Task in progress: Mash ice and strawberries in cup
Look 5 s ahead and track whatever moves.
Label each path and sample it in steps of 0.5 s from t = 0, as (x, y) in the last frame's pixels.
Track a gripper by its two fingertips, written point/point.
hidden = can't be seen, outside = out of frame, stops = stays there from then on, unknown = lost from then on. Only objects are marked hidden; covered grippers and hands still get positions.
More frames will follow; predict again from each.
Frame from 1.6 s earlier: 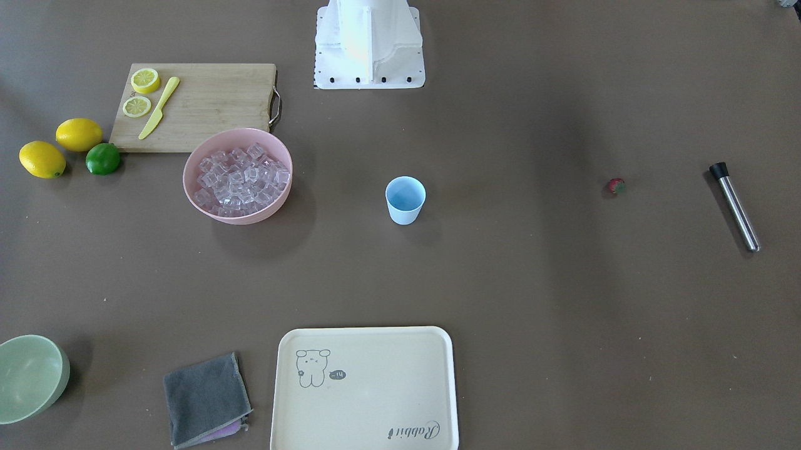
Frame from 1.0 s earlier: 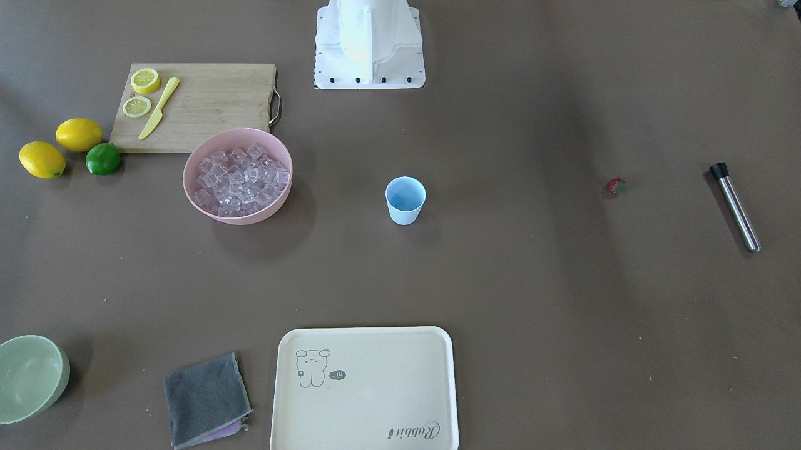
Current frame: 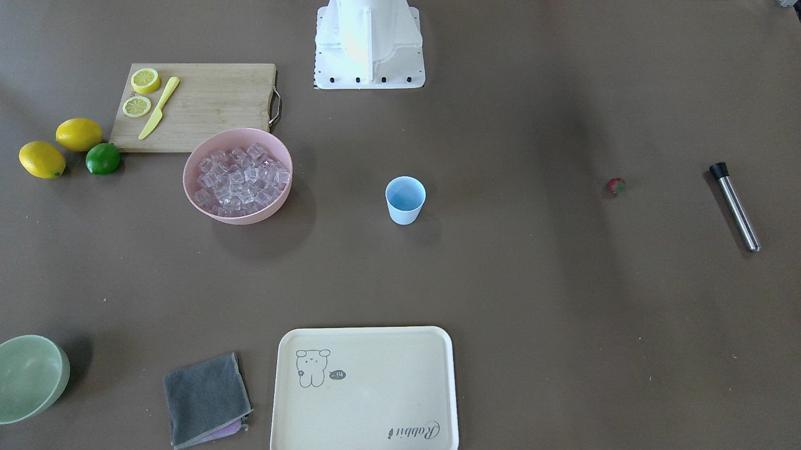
clear ice cube: (247, 167) (247, 167) (247, 167) (247, 167) (247, 167) (247, 167) (247, 167) (247, 169) (247, 171) (268, 176) (312, 182)
robot's right gripper: outside (82, 208)/(22, 215) (197, 194)/(144, 197) (246, 176)/(196, 180) (268, 171)/(220, 175) (268, 170)/(224, 173) (264, 168)/(233, 169) (263, 170)/(236, 171) (253, 174)/(237, 175) (253, 174)/(239, 175) (285, 181)/(272, 182)

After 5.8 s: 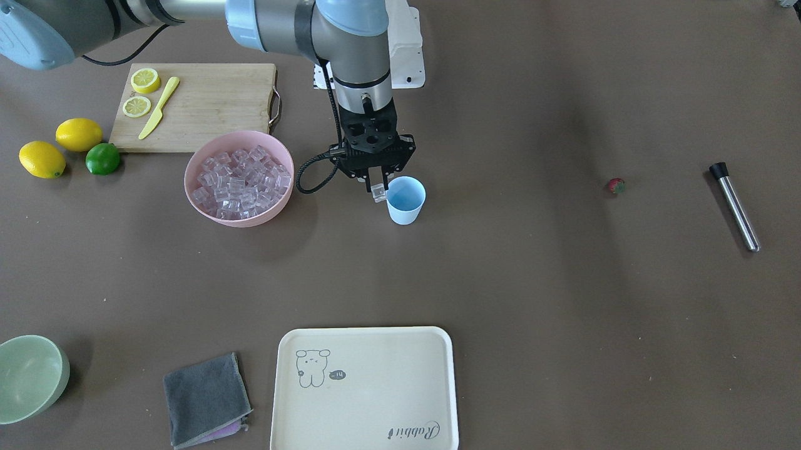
clear ice cube: (378, 193) (403, 194) hidden hidden hidden hidden hidden hidden hidden hidden hidden
robot's right gripper: (380, 189)/(366, 191) (408, 191)/(395, 193) (411, 188)/(399, 190) (418, 180)/(385, 185) (370, 172)/(322, 179) (293, 176)/(245, 178) (274, 165)/(227, 164) (271, 166)/(225, 166) (258, 176)/(212, 179) (252, 178)/(213, 181) (244, 183)/(220, 185)

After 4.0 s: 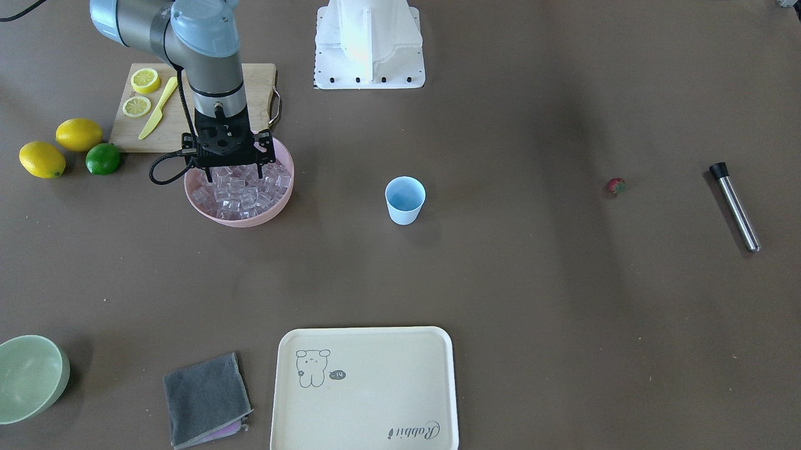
clear ice cube: (237, 185) (236, 185) (236, 185) (235, 185) (235, 184) (235, 184) (238, 185) (239, 186) (243, 186) (302, 186) (361, 186)
robot's right gripper: (258, 176)/(212, 179) (252, 178)/(213, 181) (244, 183)/(220, 185) (240, 185)/(216, 187) (239, 182)/(215, 185) (245, 180)/(223, 183) (248, 184)/(226, 186) (242, 187)/(228, 189) (247, 185)/(235, 187) (307, 192)/(295, 193) (392, 189)/(380, 190)

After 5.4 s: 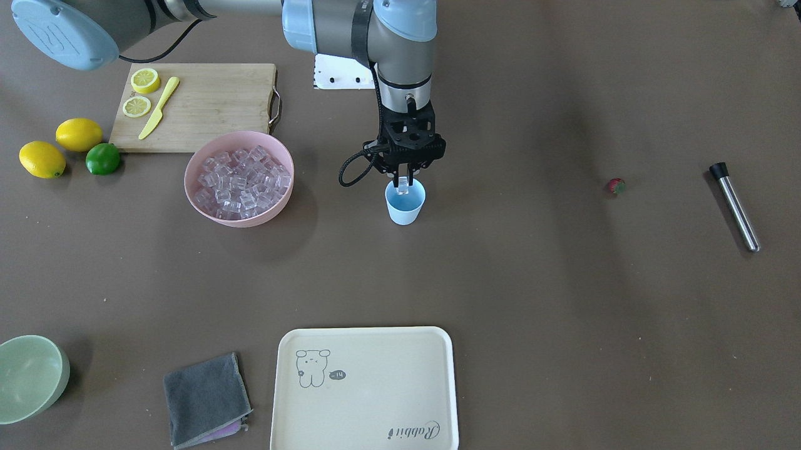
clear ice cube: (403, 186) (404, 195) (404, 204) stops
clear ice cube: (248, 199) (248, 199) (248, 199) (248, 199) (248, 199) (248, 199) (248, 199) (248, 199) (248, 199) (261, 195) (287, 189)
robot's right gripper: (407, 185)/(396, 186) (408, 185)/(397, 186) (423, 183)/(386, 188) (370, 184)/(327, 189) (295, 190)/(254, 194) (256, 193)/(218, 197) (258, 189)/(230, 193) (257, 194)/(236, 197) stops

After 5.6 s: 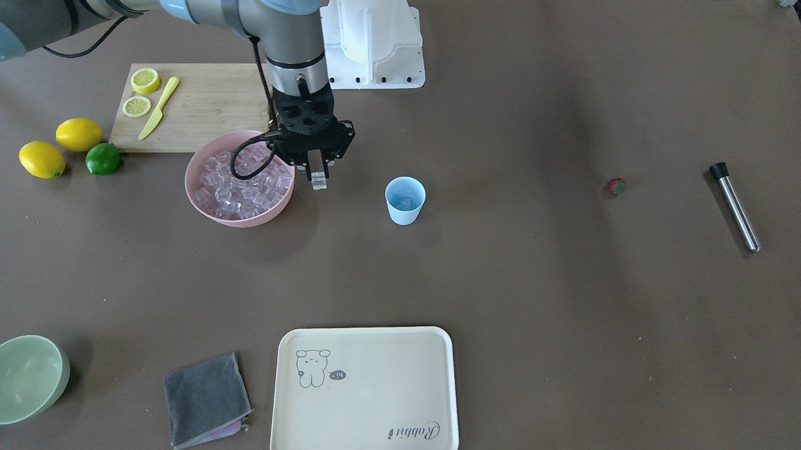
clear ice cube: (319, 180) (352, 182) (384, 185) (407, 194) (405, 202) stops
robot's left gripper: outside outside outside outside outside outside/(779, 162) (747, 172)/(703, 169) (665, 177)/(625, 174) (632, 186)/(594, 182) (629, 190)/(596, 188) (628, 192)/(614, 192)
robot's right gripper: (332, 177)/(318, 179) (400, 178)/(388, 180) (412, 184)/(400, 185) (415, 187)/(394, 191) (342, 197)/(292, 206) (189, 216)/(131, 230) (25, 217)/outside outside outside outside outside

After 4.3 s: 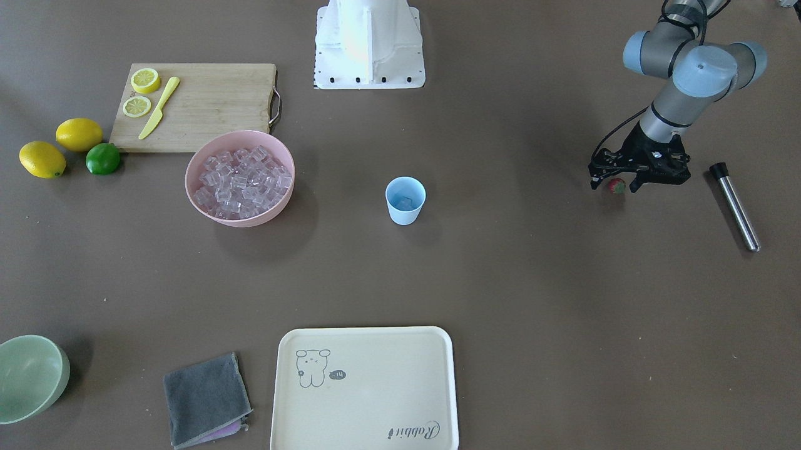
red strawberry: (616, 186) (620, 186) (622, 186) (589, 189) (538, 192) (446, 169) (415, 175) (407, 186) (406, 191) (406, 197) (405, 199)
robot's left gripper: (629, 190)/(593, 187) (628, 190)/(604, 189) (628, 191)/(614, 190) (592, 194)/(577, 193) (522, 195)/(506, 195) (446, 172)/(430, 173) (414, 182)/(399, 182) (412, 189)/(396, 189) (434, 186)/(391, 188) (533, 200)/(488, 201) (668, 215)/(622, 214)

